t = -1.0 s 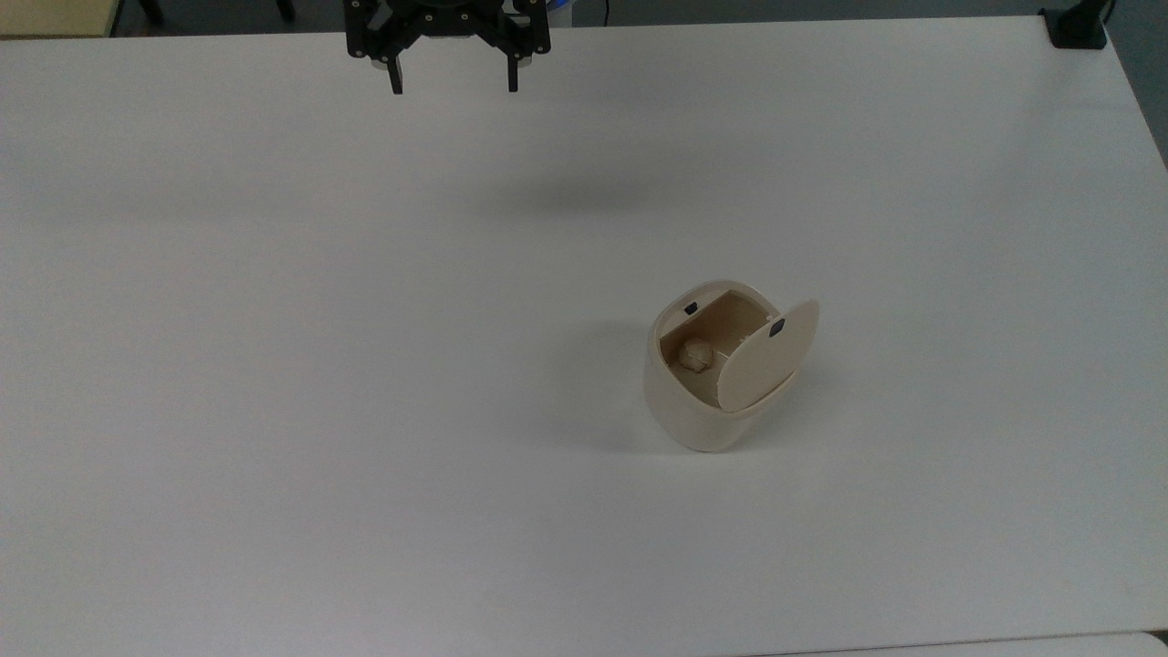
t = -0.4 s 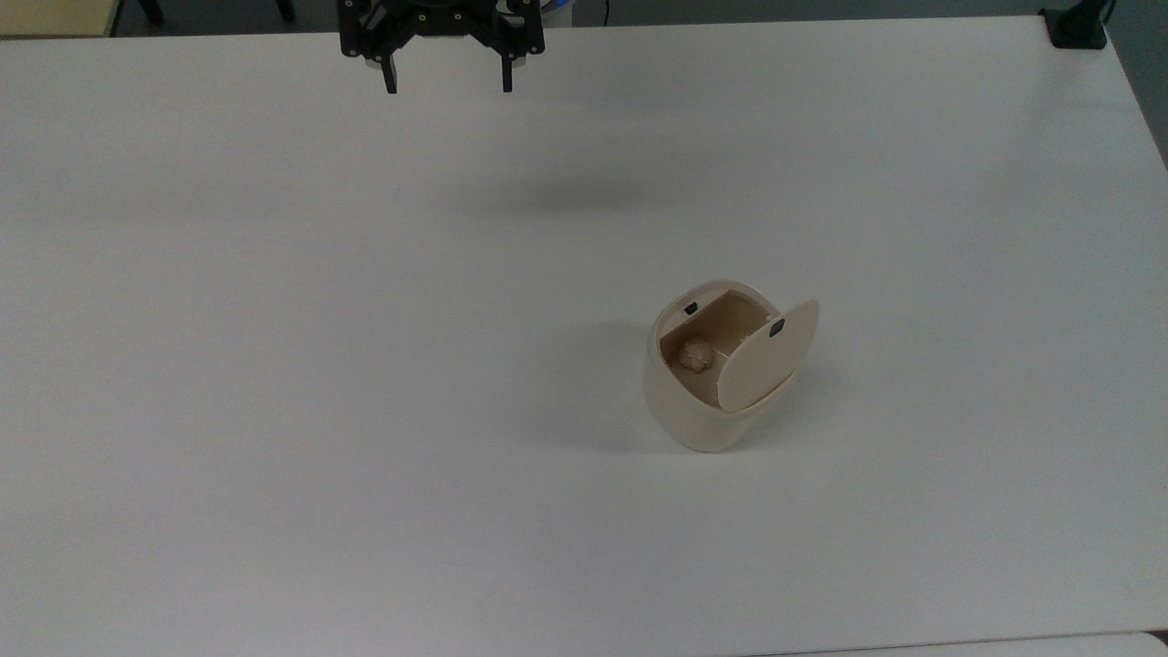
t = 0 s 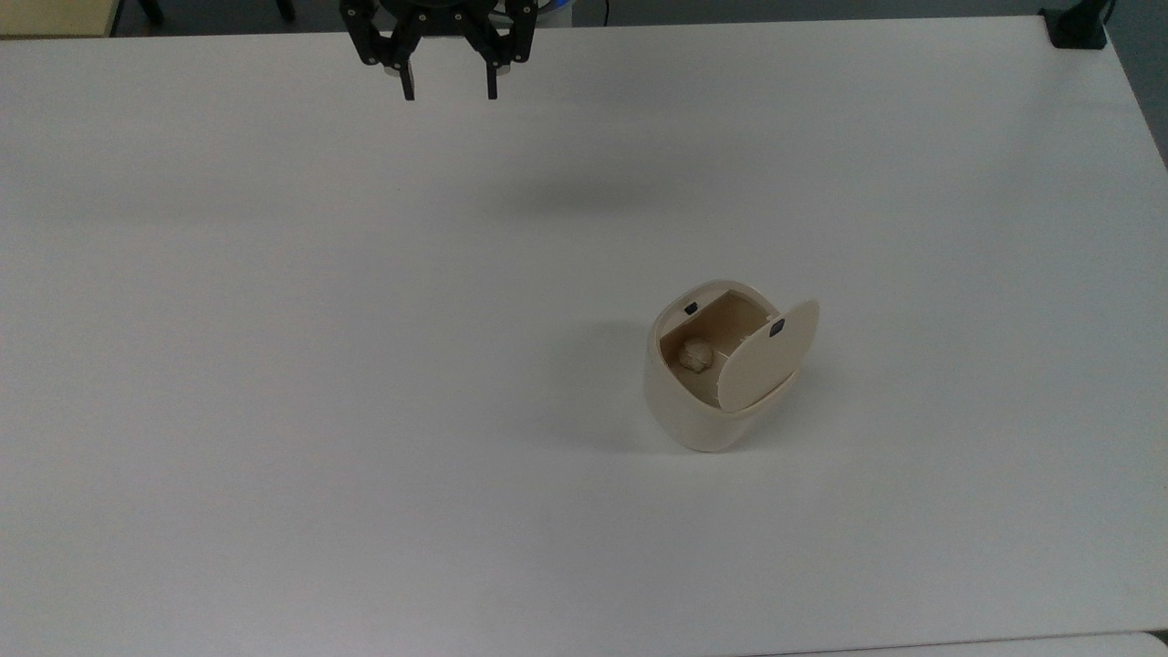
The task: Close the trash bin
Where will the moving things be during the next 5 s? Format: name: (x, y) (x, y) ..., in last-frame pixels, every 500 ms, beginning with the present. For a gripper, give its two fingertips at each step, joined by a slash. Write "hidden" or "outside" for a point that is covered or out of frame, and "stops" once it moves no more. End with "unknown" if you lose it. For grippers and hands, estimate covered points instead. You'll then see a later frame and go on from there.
beige trash bin lid: (768, 358) (768, 358) (768, 358) (768, 358) (768, 358) (764, 354) (745, 345) (733, 343) (726, 347) stops
gripper: (414, 94)/(493, 94) (458, 113)/(470, 112) (560, 213)/(573, 211) (717, 274)/(718, 274) (792, 337)/(793, 336) (787, 350)/(788, 350) (747, 327)/(747, 326) (723, 324)/(724, 323) (710, 332)/(711, 332) (695, 307)/(695, 307) (562, 189)/(563, 188)

